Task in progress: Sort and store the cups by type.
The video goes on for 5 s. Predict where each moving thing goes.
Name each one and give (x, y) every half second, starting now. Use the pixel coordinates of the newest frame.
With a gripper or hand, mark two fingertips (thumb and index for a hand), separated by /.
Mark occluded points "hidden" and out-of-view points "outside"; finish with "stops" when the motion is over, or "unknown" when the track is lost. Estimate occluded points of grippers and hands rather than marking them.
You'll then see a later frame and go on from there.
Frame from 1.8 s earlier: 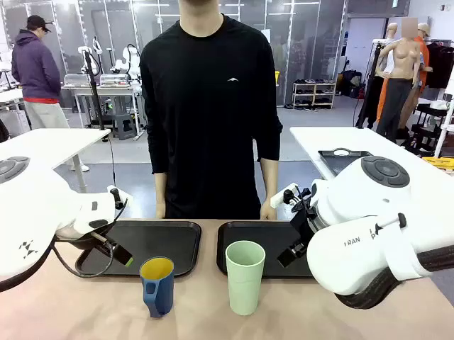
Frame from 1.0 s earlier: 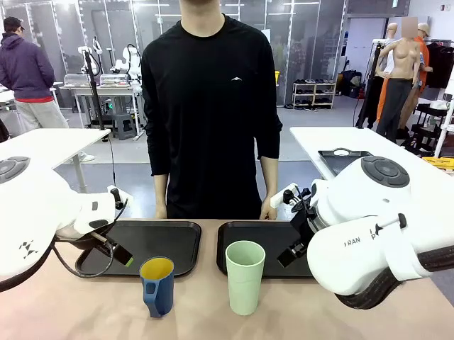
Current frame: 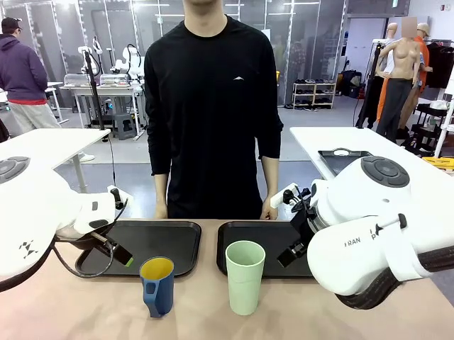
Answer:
left gripper: (129, 264)/(104, 253) (136, 239)/(109, 228) (143, 209)/(115, 200) (142, 209)/(113, 201) (122, 201)/(92, 196) (94, 186)/(63, 186) (93, 189)/(62, 191) (91, 196)/(61, 198) stops
right gripper: (289, 268)/(318, 258) (298, 227)/(329, 220) (299, 199)/(332, 193) (300, 200)/(332, 194) (318, 196)/(351, 192) (349, 188)/(382, 183) (348, 191)/(383, 186) (345, 198)/(380, 193) stops
hand on the right: (262, 219)/(268, 224) (262, 219)/(269, 224) (261, 219)/(267, 224) (261, 219)/(267, 224) (260, 219)/(266, 224) (259, 219)/(266, 224) (258, 219)/(265, 224) (258, 219)/(265, 224) (258, 219)/(265, 224) (241, 121)/(252, 121) (221, 162)/(238, 181)

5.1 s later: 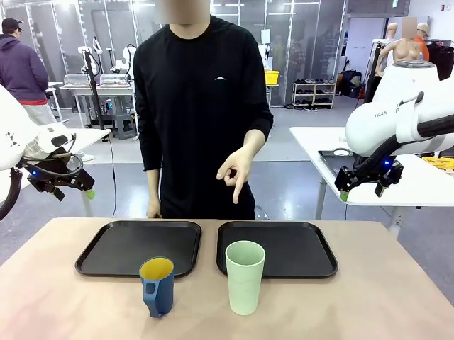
right gripper: (344, 200)/(379, 196) (344, 200)/(379, 196) (343, 202)/(374, 193) (347, 211)/(366, 196) (354, 223)/(357, 202) (358, 235)/(347, 208) (348, 244)/(336, 217) (316, 258)/(303, 229) (296, 271)/(282, 241) (290, 277)/(275, 248) (287, 279)/(272, 250)
hand on the right: (218, 178)/(236, 203) (215, 183)/(234, 208) (219, 187)/(237, 213) (222, 188)/(239, 215) stops

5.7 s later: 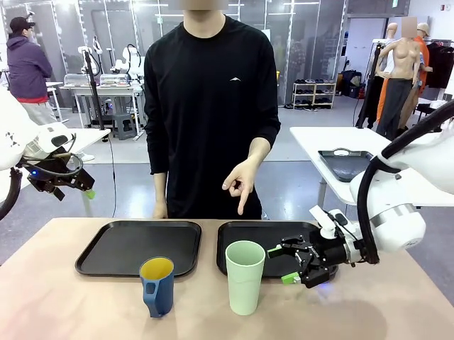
light green tumbler: (245, 277) (245, 277) (245, 277) (245, 277) (245, 277) (240, 277) (239, 276) (246, 265) (259, 250) stops
right gripper: (282, 280)/(268, 254) (273, 284)/(261, 257) (264, 288)/(253, 260) (254, 292)/(246, 263) (245, 296)/(238, 267) (238, 300)/(236, 273) (236, 300)/(237, 275) (242, 290)/(243, 266) (255, 276)/(255, 252) stops
hand on the left: (165, 220)/(160, 227) (164, 221)/(159, 227) (164, 221)/(159, 227) (164, 221)/(159, 227) (164, 221)/(159, 227) (164, 221)/(159, 227) (164, 221)/(160, 228) (166, 222)/(162, 228) (167, 222)/(162, 229) (162, 187)/(156, 189) (155, 128)/(144, 123)
hand on the right: (223, 188)/(240, 215) (222, 189)/(239, 216) (221, 190)/(238, 217) (221, 191)/(237, 217) (221, 191)/(237, 217) (221, 191)/(238, 218) (233, 201)/(245, 219) (252, 216)/(258, 223) stops

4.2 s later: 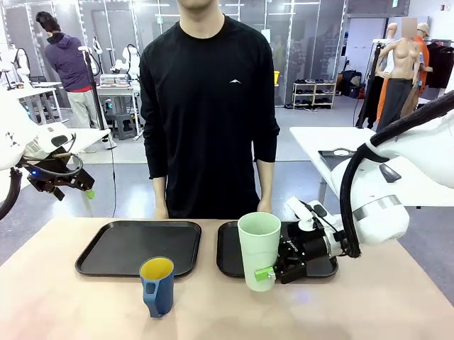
light green tumbler: (259, 251) (259, 251) (259, 251) (259, 251) (249, 245) (222, 230) (196, 214) (174, 209) (157, 217) (154, 223) (155, 227)
right gripper: (255, 276)/(255, 252) (255, 276)/(255, 252) (255, 276)/(255, 252) (255, 276)/(255, 252) (245, 269)/(245, 246) (218, 251)/(220, 232) (191, 234)/(194, 217) (168, 227)/(172, 211) (149, 234)/(155, 220) (146, 240)/(152, 225) (148, 244)/(154, 228)
hand on the left: (167, 222)/(162, 229) (160, 164)/(151, 162) (160, 151)/(145, 157) (166, 187)/(147, 210) (167, 189)/(150, 212) (172, 189)/(155, 213) (176, 190)/(160, 213) (179, 190)/(163, 214) stops
hand on the right: (258, 220)/(263, 226) (256, 219)/(261, 226) (254, 216)/(259, 223) (252, 211)/(258, 218) (253, 211)/(258, 217) (255, 214)/(260, 219) (257, 217)/(263, 221) stops

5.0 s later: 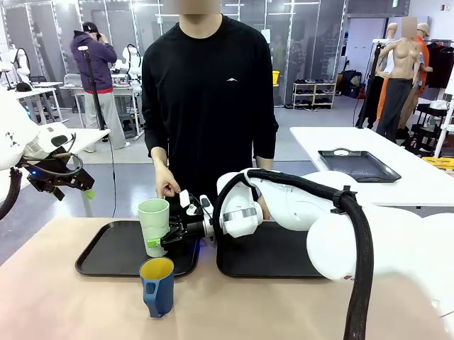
right gripper: (148, 244)/(154, 228) (150, 247)/(155, 227) (154, 248)/(157, 227) (164, 245)/(165, 226) (173, 244)/(174, 229) (174, 245)/(175, 229) (174, 244)/(175, 229) (184, 248)/(186, 230) (211, 256)/(214, 233) (244, 266)/(245, 240) (279, 277)/(276, 248)
hand on the left: (179, 191)/(162, 214) (170, 206)/(160, 220) (163, 218)/(160, 226) (166, 220)/(162, 227) (166, 220)/(162, 227) (166, 220)/(162, 227) (165, 219)/(161, 226) (162, 197)/(155, 201) (156, 143)/(143, 141) (162, 150)/(145, 159) (171, 172)/(151, 196)

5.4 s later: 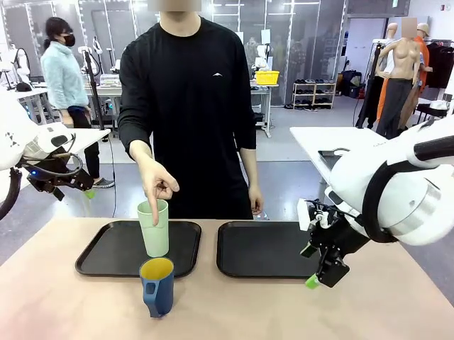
left gripper: (92, 198)/(61, 200) (88, 202)/(59, 202) (85, 206)/(57, 203) (59, 230)/(48, 213) (48, 247)/(55, 222) (47, 250)/(57, 223) (54, 261)/(66, 233) (75, 284)/(90, 253) (95, 290)/(111, 256) (104, 287)/(118, 255) (104, 288)/(119, 259)
hand on the left: (177, 190)/(155, 225) (179, 192)/(157, 227) (181, 195)/(158, 229) (183, 195)/(159, 230) (185, 196)/(161, 230) (185, 198)/(161, 232) (186, 200)/(163, 235) (188, 202)/(165, 237) stops
hand on the right: (253, 210)/(256, 215) (256, 213)/(260, 217) (258, 216)/(264, 219) (260, 218)/(266, 221) stops

